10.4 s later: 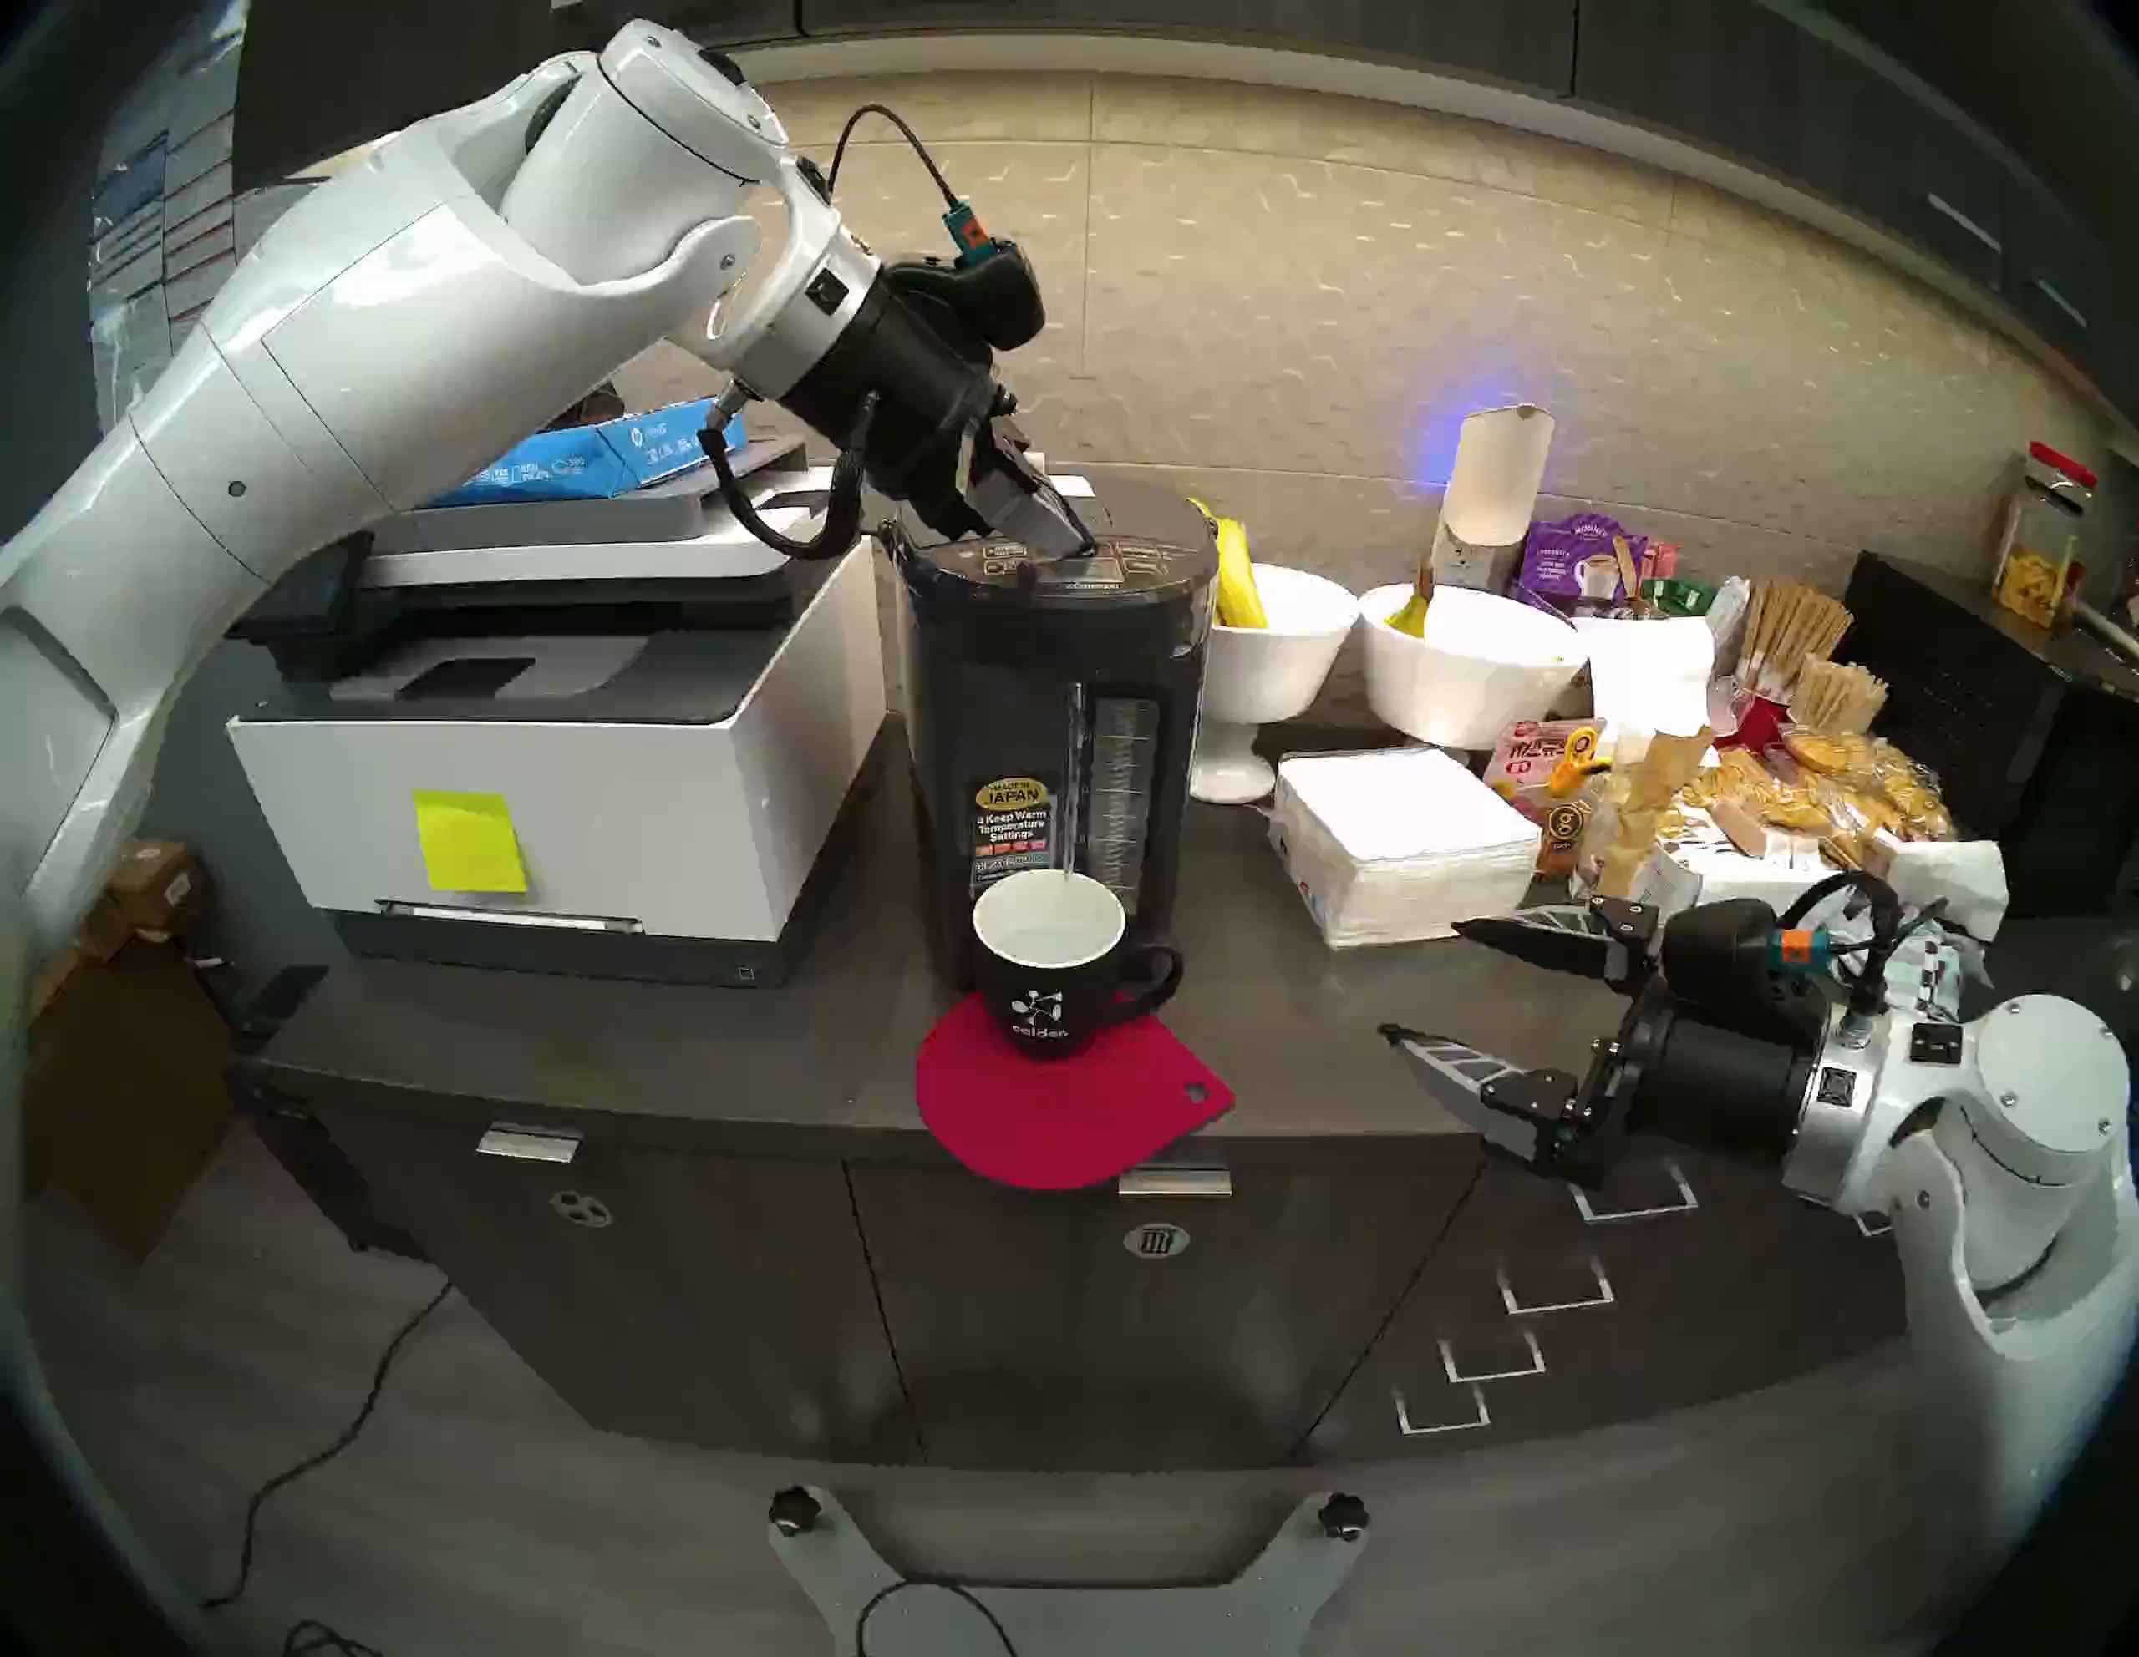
robot's left gripper: [1082, 548]/[1083, 551] [1082, 548]/[1083, 551] [1082, 548]/[1083, 551] [1083, 548]/[1083, 551] [1083, 548]/[1084, 551] [1080, 542]/[1081, 545] [1073, 372]/[1074, 376] [1058, 327]/[1059, 332] [969, 502]/[970, 508] [886, 602]/[888, 607] [892, 652]/[894, 657]

